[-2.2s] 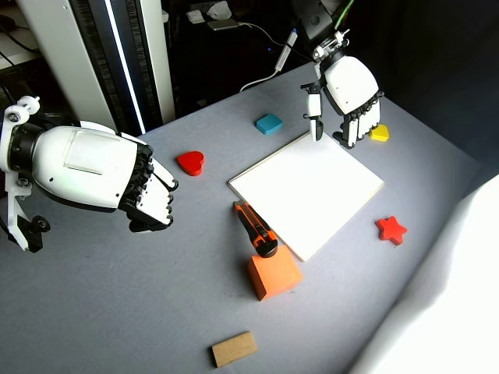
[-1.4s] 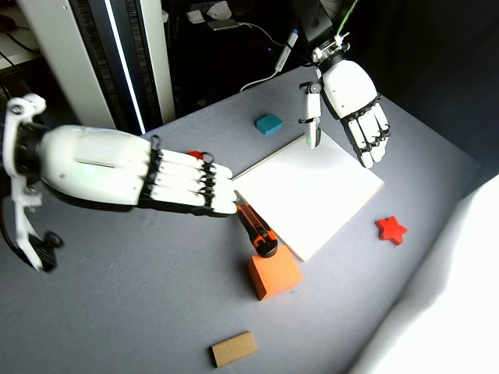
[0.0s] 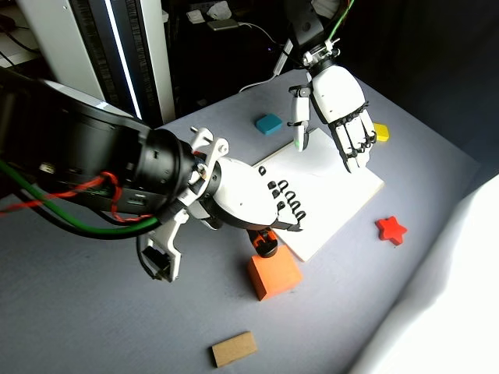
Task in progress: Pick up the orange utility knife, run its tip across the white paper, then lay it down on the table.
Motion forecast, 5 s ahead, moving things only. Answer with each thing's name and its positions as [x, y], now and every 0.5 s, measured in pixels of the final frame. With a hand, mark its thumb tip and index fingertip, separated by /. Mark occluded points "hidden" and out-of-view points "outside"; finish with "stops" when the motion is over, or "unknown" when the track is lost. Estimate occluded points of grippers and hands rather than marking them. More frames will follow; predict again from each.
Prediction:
orange and black utility knife: [256, 229] [256, 229] [256, 229] [256, 229] [254, 226] [251, 219] [248, 212] [249, 202] [253, 189] [273, 217] [285, 209]
orange cube: [274, 273] [274, 273] [274, 273] [274, 273] [269, 275] [255, 281] [242, 287] [236, 290] stops
left robot hand: [231, 223]/[299, 228] [237, 226]/[301, 231] [242, 235]/[303, 241] [247, 241]/[304, 248] [250, 245]/[298, 252] [251, 247]/[281, 252] [253, 249]/[265, 252] [252, 242]/[256, 245] [250, 231]/[252, 234] [268, 237]/[270, 241] [285, 242]/[292, 242]
right robot hand: [300, 150]/[352, 171] [303, 152]/[356, 173] [302, 152]/[354, 174] [302, 152]/[353, 174] [302, 153]/[353, 175] [303, 153]/[354, 175] [303, 154]/[355, 175] [306, 154]/[358, 175] [310, 154]/[362, 173] [325, 154]/[378, 171] [334, 154]/[388, 168]

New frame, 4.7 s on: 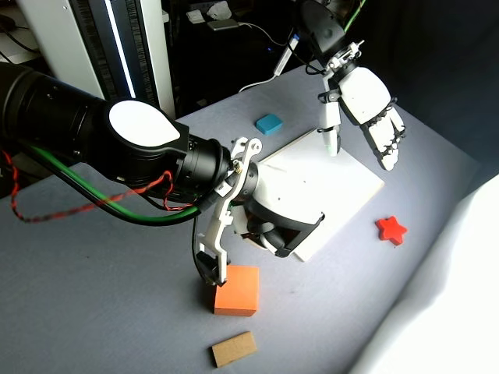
orange and black utility knife: [273, 217] [294, 204] [310, 188] [324, 173] [322, 167] [316, 163] [308, 169] [317, 182] hidden hidden [205, 226]
left robot hand: [279, 249]/[281, 254] [289, 238]/[300, 234] [311, 220]/[319, 214] [333, 202]/[337, 195] [332, 195]/[335, 186] [325, 189]/[328, 180] [317, 196]/[320, 188] [326, 210]/[311, 198] [256, 222]/[253, 221] [219, 237]/[221, 242] [204, 253]/[206, 262]
right robot hand: [334, 154]/[388, 169] [335, 154]/[389, 168] [335, 153]/[388, 167] [336, 153]/[389, 167] [339, 154]/[392, 167] [343, 155]/[396, 167] [349, 155]/[403, 165] [349, 156]/[403, 165] [325, 160]/[375, 177] [306, 163]/[354, 186] [290, 165]/[336, 192]

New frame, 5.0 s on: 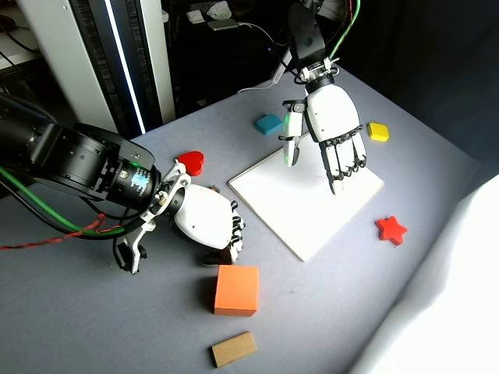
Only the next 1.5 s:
left robot hand: [204, 253]/[206, 262] [187, 238]/[253, 251] [160, 217]/[222, 242] [119, 217]/[125, 235]
right robot hand: [290, 165]/[336, 192] [292, 166]/[338, 193] [293, 166]/[336, 193] [300, 160]/[318, 162]

